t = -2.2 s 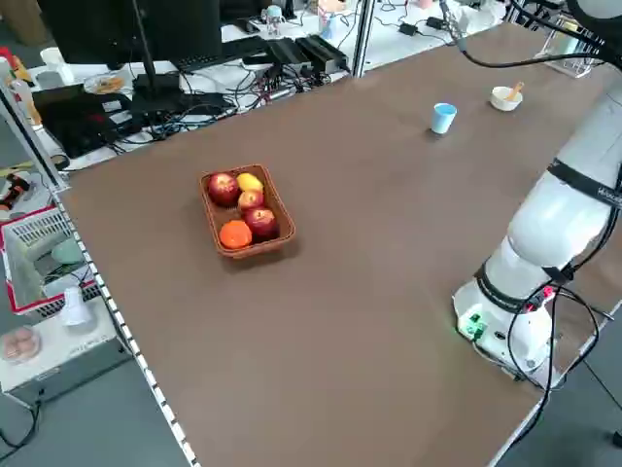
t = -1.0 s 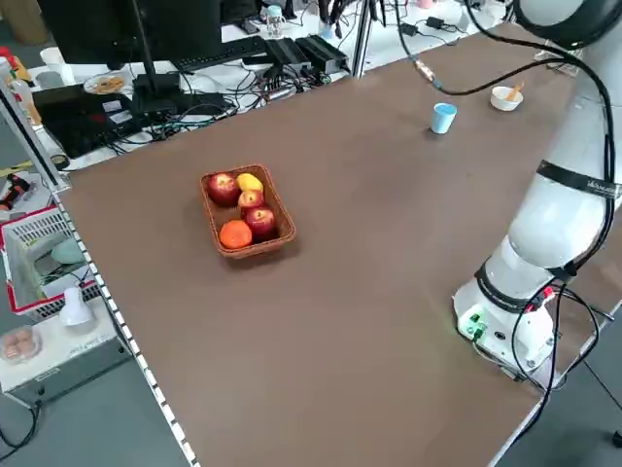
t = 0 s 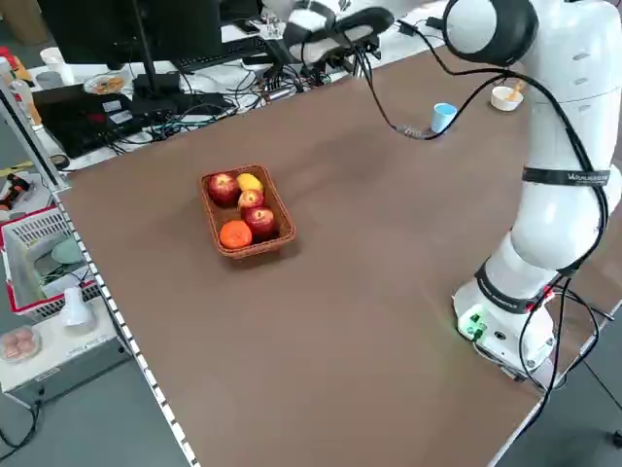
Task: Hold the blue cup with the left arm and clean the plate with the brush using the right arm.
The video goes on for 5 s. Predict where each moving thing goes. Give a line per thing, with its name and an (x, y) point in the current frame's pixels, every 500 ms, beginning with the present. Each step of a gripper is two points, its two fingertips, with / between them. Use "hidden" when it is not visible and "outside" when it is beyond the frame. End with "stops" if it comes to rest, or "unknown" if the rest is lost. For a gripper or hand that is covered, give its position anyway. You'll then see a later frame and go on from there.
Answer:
left gripper: (324, 80)/(367, 78) (352, 89)/(389, 92) (381, 99)/(411, 106) (400, 105)/(427, 115) (413, 107)/(438, 121) (423, 109)/(447, 125) (428, 110)/(451, 125) (431, 109)/(454, 125) stops
right gripper: outside outside (539, 52)/(551, 64) (535, 57)/(546, 70) (529, 66)/(538, 79) (523, 73)/(531, 87) (518, 78)/(526, 91) (516, 80)/(524, 93) stops

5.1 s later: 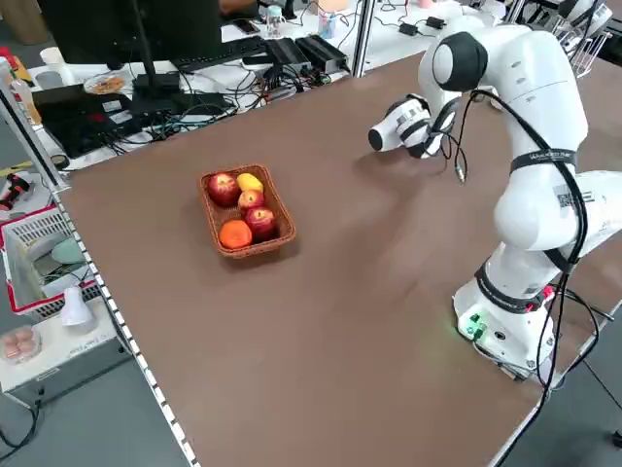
right gripper: (517, 85)/(521, 90) (517, 85)/(521, 90) (517, 83)/(521, 88) (517, 77)/(521, 82) (515, 68)/(519, 72) (512, 55)/(517, 60) (509, 52)/(514, 57) (505, 49)/(510, 54) (502, 46)/(506, 51) (497, 46)/(501, 51) (491, 47)/(496, 52)

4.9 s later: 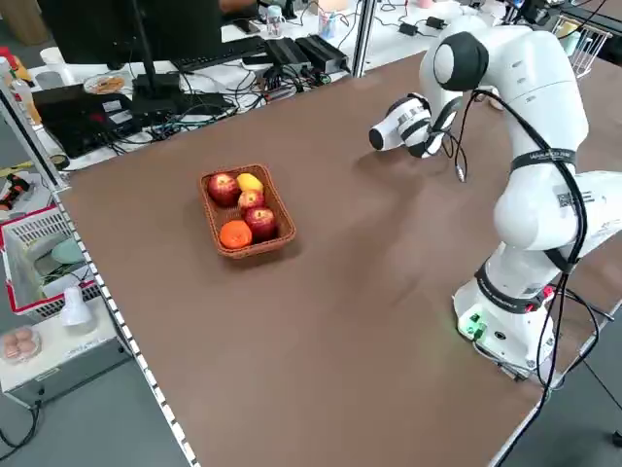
right gripper: (493, 47)/(498, 52) (486, 48)/(491, 53) (482, 50)/(487, 55) (478, 53)/(483, 58) (477, 57)/(482, 62) (475, 61)/(480, 66) (472, 64)/(477, 69) (470, 66)/(475, 71) (467, 70)/(472, 75) (464, 74)/(469, 79) (461, 78)/(466, 83)

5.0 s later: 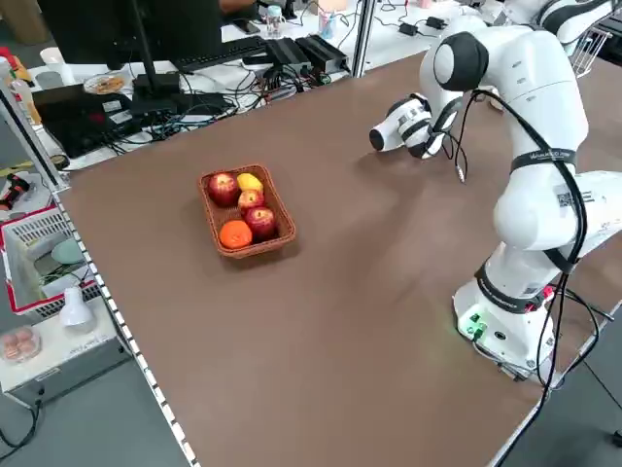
right gripper: (461, 78)/(466, 83) (459, 80)/(464, 85) (457, 82)/(462, 87) (456, 85)/(461, 90) (455, 87)/(460, 92) (454, 90)/(459, 95) (454, 91)/(459, 95) (454, 91)/(459, 95) (454, 91)/(459, 95) (455, 83)/(460, 88) (458, 73)/(463, 77)

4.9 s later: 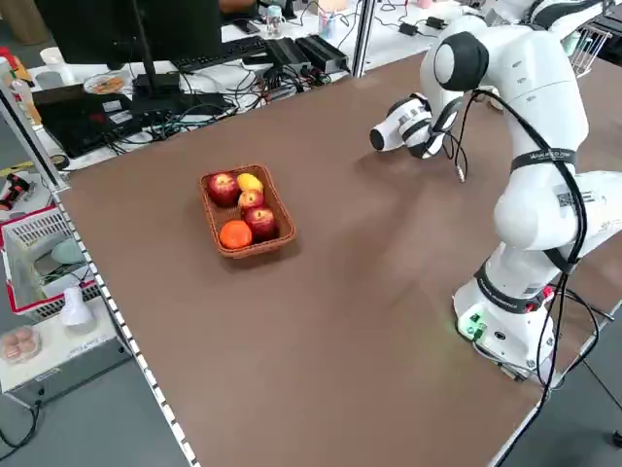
left gripper: (436, 114)/(452, 123) (436, 114)/(452, 123) (436, 114)/(452, 123) (436, 114)/(452, 123) (434, 111)/(455, 125) (432, 110)/(456, 125) (430, 109)/(454, 125) (424, 110)/(448, 126) (403, 115)/(428, 132) (379, 118)/(407, 134) (351, 116)/(384, 129)
right gripper: (457, 75)/(462, 80) (461, 63)/(466, 68) (466, 53)/(471, 58) (475, 49)/(480, 53) (486, 48)/(491, 53) (495, 49)/(500, 54) (502, 50)/(507, 55) (509, 52)/(514, 57) (515, 55)/(520, 60) (519, 59)/(524, 63) (521, 62)/(525, 67)

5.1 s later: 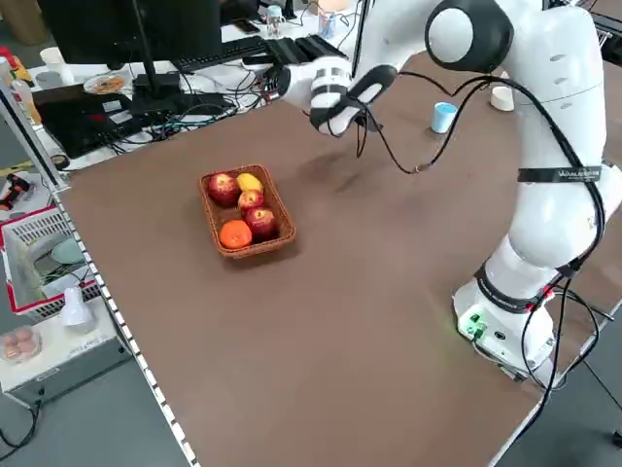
left gripper: (345, 116)/(379, 128) (337, 100)/(372, 112) (327, 88)/(364, 99) (316, 78)/(354, 89) (306, 67)/(347, 76) (302, 50)/(347, 58) (297, 33)/(342, 40) outside outside outside outside
right gripper: (522, 62)/(526, 67) (523, 65)/(526, 70) (522, 68)/(526, 72) (522, 70)/(525, 75) (521, 73)/(524, 78) (518, 76)/(522, 81) (518, 79)/(522, 84) (519, 81)/(522, 87) stops

